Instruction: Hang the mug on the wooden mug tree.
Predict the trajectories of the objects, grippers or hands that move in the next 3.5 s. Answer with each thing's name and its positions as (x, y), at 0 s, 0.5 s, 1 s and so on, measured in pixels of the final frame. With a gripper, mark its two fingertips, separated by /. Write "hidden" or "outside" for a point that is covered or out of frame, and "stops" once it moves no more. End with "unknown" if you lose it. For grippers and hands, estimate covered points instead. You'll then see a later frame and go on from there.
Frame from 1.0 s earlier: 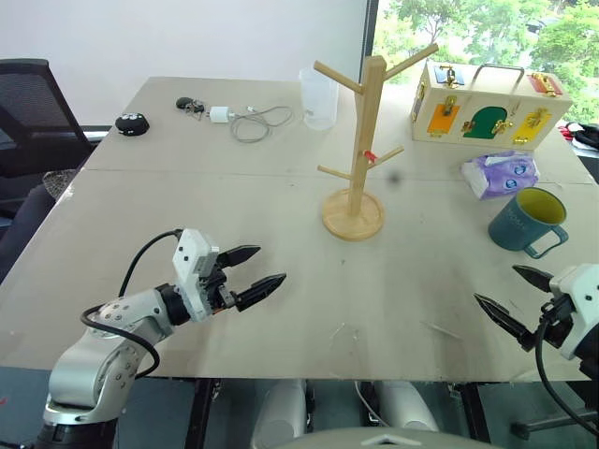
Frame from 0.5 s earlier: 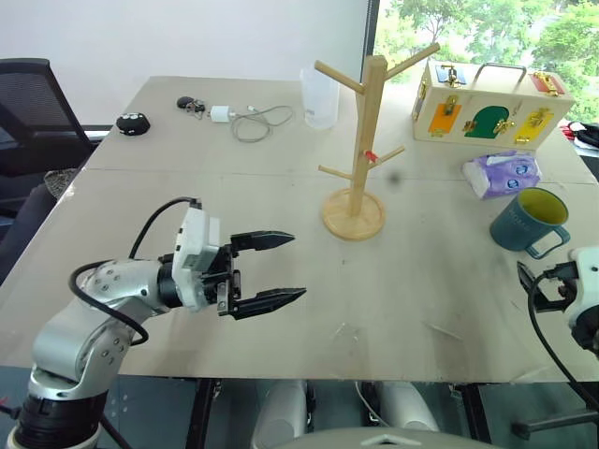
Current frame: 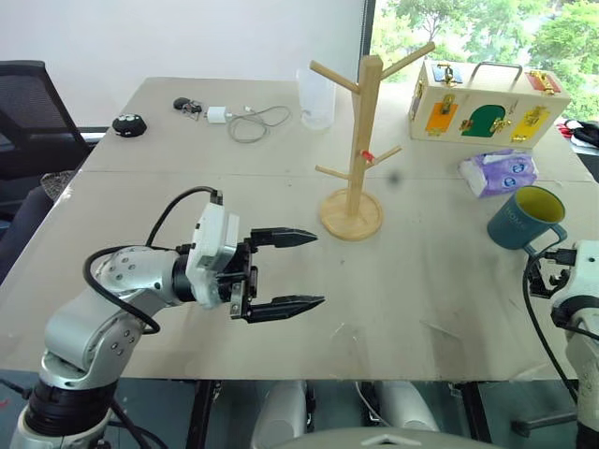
teal mug with yellow interior: (526, 220) (526, 220) (500, 209) (468, 195) (413, 198) (361, 195) (347, 192) (354, 191)
left gripper: (318, 238)/(325, 298) (317, 246)/(325, 307) (308, 242)/(319, 302) (296, 231)/(312, 286) (257, 229)/(280, 277) (230, 233)/(252, 282) (229, 231)/(253, 277) (226, 239)/(252, 277)
right gripper: (552, 254)/(531, 253) (551, 234)/(537, 236) (528, 215)/(519, 218) (501, 194)/(494, 199) (451, 182)/(446, 192) (399, 171)/(394, 182) (385, 169)/(376, 181) (427, 215)/(411, 241)

